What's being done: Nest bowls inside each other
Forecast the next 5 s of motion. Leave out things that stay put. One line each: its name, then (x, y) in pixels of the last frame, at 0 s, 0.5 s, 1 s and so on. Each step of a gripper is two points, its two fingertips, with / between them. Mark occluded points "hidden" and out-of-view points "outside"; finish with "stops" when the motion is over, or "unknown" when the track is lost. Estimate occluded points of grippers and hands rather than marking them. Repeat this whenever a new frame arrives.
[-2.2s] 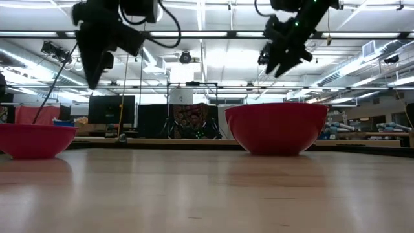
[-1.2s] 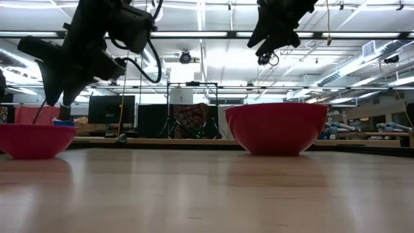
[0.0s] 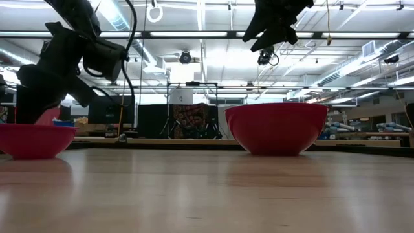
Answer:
small pink bowl: (33, 140) (56, 139) (110, 121) (179, 87) (194, 70) (197, 59) (199, 59) (202, 60) (208, 66) (238, 84) (265, 105)
robot's left gripper: (20, 132)/(18, 131) (32, 136)/(33, 136) (102, 126)/(103, 126) (166, 91)/(167, 90) (180, 76)/(180, 76) (181, 71)/(181, 71) (180, 71)/(181, 70) (186, 71)/(191, 66) (184, 75)/(198, 61) (190, 67)/(204, 50) (195, 60)/(208, 44)
robot's right gripper: (244, 42)/(252, 51) (244, 42)/(252, 51) (244, 42)/(252, 51) (233, 45)/(242, 53) (221, 39)/(230, 45) (210, 52)/(219, 56) (210, 57)/(216, 59) (215, 59)/(216, 60) (221, 69)/(221, 69) (247, 79)/(248, 79) (278, 101)/(279, 101)

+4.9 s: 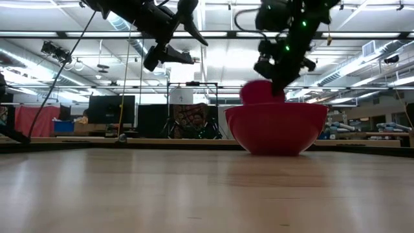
small pink bowl: (262, 98) (272, 117) hidden hidden hidden hidden hidden hidden hidden hidden hidden
robot's left gripper: (194, 62)/(207, 46) (197, 58)/(209, 41) (197, 56)/(209, 39) (162, 43)/(168, 29) (131, 45)/(132, 35) (122, 53)/(123, 47) (123, 59)/(123, 58) (122, 73)/(122, 72) stops
robot's right gripper: (273, 92)/(274, 92) (288, 121)/(289, 121) (280, 119)/(288, 122) (294, 75)/(303, 84) (318, 39)/(320, 50) (320, 58)/(322, 68) (314, 69)/(315, 79) stops

